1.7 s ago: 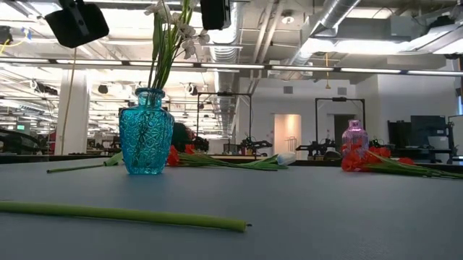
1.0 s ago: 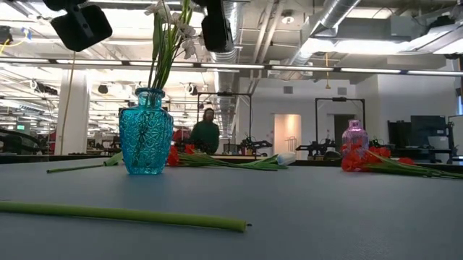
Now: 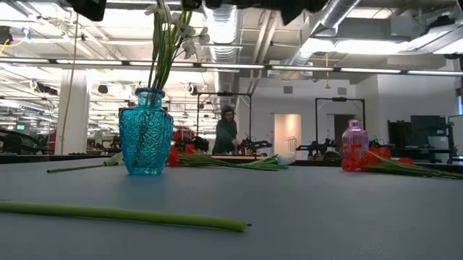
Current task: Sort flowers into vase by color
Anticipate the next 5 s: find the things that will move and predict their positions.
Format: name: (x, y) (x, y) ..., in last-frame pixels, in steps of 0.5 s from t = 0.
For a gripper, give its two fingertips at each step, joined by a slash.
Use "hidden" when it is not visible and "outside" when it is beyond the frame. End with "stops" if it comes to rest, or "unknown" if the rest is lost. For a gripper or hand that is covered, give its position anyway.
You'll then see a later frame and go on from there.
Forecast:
white flower bunch: hidden hidden hidden (130, 18) (130, 27) (136, 36) (137, 41) (137, 41) stops
robot's left gripper: outside outside outside outside outside (143, 10)/(143, 10) (144, 24)/(144, 24) (148, 44)/(148, 44) (157, 68)/(157, 68) (151, 64)/(148, 61) (142, 74)/(133, 67)
robot's right gripper: outside outside (124, 2)/(124, 3) outside outside/(153, 20) outside/(174, 12) outside/(174, 19) stops

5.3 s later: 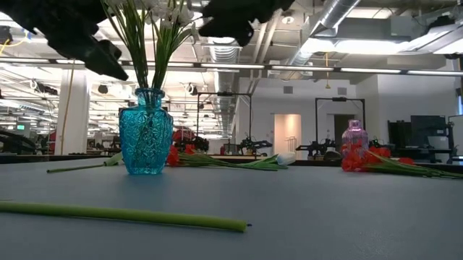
pale blue-white tulip: (263, 162) (263, 162) (263, 162) (263, 162) (267, 162) (278, 136) (289, 97) (297, 60) (299, 57) (272, 52) (233, 31)
robot's left gripper: (124, 78)/(113, 71) (109, 88)/(98, 81) (110, 69)/(102, 60) (113, 66)/(108, 58) (114, 66)/(108, 59) (114, 66)/(108, 59) (114, 63)/(107, 55) (87, 73)/(75, 58) (74, 32)/(54, 9) (81, 8)/outside (86, 12)/outside
robot's right gripper: (203, 13)/(200, 33) (254, 99)/(251, 108) (253, 125)/(255, 127) (250, 155)/(251, 156) (259, 173)/(260, 173) (287, 146)/(287, 146) (288, 76)/(288, 75) (282, 40)/(282, 39) (304, 69)/(303, 69) (281, 44)/(280, 43) (250, 15)/(249, 14)

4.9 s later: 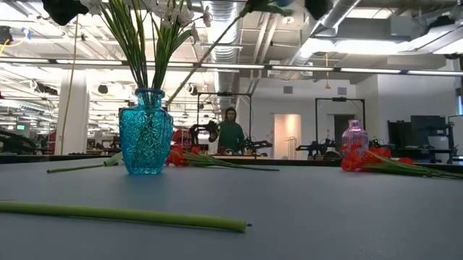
pale blue-white tulip: (233, 30) (231, 32) (227, 29) (214, 26) (220, 25) (222, 26) (224, 29) (220, 28) (216, 26) (216, 28) (212, 31)
robot's left gripper: (86, 12)/outside (86, 13)/outside (88, 14)/outside (87, 17)/(74, 1) (86, 20)/(74, 5) (84, 22)/(73, 7) stops
robot's right gripper: (250, 11)/(249, 9) (246, 20)/(245, 19) (243, 5)/(242, 4) (242, 4)/(241, 3) (231, 17)/(231, 16) (232, 11)/(231, 10) (238, 21)/(237, 20) (244, 4)/(243, 4) (240, 4)/(240, 3) (236, 10)/(236, 9) (225, 24)/(224, 23)

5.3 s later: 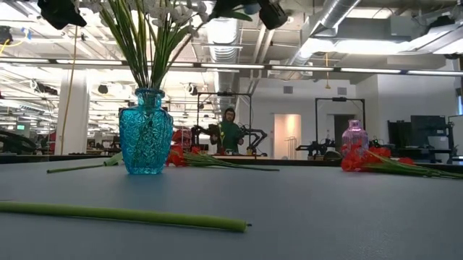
white flower bunch: (129, 44) (129, 44) (129, 44) (129, 44) (129, 44) (129, 44) (129, 44) (129, 44) (128, 44) (125, 45) (119, 45)
white flower bunch: (169, 43) (169, 43) (169, 43) (169, 43) (169, 43) (169, 43) (169, 43) (169, 43) (168, 43) (163, 43) (151, 42)
pale blue-white tulip: (207, 30) (204, 32) (208, 42) (210, 43) (210, 43) (211, 42) (211, 42) (211, 42) (209, 41) (199, 39) (181, 41)
robot's left gripper: (84, 25)/(73, 11) (83, 38)/(71, 25) (85, 33)/(73, 20) (87, 31)/(75, 17) stops
robot's right gripper: (218, 17)/(217, 16) (211, 20)/(208, 16) (218, 34)/(207, 18) (242, 43)/(228, 31) (277, 68)/(265, 69) (224, 61)/(223, 63) (190, 71)/(192, 74) (186, 44)/(187, 49) (178, 55)/(179, 57) (164, 64)/(165, 65) (146, 75)/(147, 78)

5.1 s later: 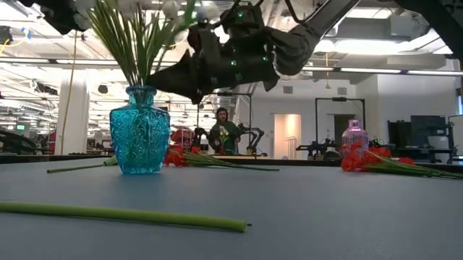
white flower bunch: (148, 42) (151, 42) (159, 42) stops
robot's left gripper: (85, 30)/(71, 16) (84, 30)/(71, 16) (85, 30)/(71, 16) (85, 30)/(71, 16) (85, 30)/(71, 16) (80, 35)/(66, 21) (59, 62)/(49, 46) (76, 99)/(68, 86) (26, 119)/(20, 105) (77, 36)/(61, 12) outside
robot's right gripper: (146, 77)/(147, 80) (151, 76)/(151, 81) (160, 76)/(159, 80) (168, 76)/(165, 88) (200, 126)/(200, 138) (254, 115)/(256, 124) (331, 106)/(336, 114) (379, 120)/(384, 126) (386, 129)/(390, 134) (386, 129)/(390, 133) (379, 127)/(383, 132)

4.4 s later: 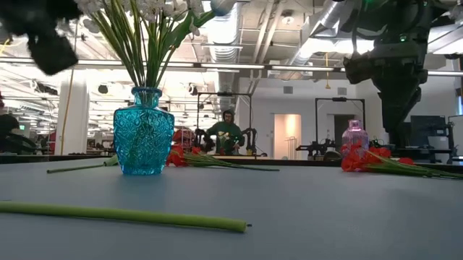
red flower bunch: (391, 164) (391, 164) (391, 164) (391, 164) (391, 164) (389, 165) (364, 147) (303, 66) (324, 33) (329, 45) (334, 57)
robot's left gripper: (70, 61)/(57, 38) outside outside outside outside outside outside outside outside outside outside
robot's right gripper: (387, 129)/(390, 133) (380, 127)/(384, 132) (376, 132)/(384, 135) (377, 134)/(390, 137) (421, 158)/(436, 156) (414, 174)/(431, 173) (398, 173)/(399, 173) (300, 68)/(301, 68) (325, 47)/(326, 47) (330, 57)/(330, 57) (337, 77)/(338, 77)

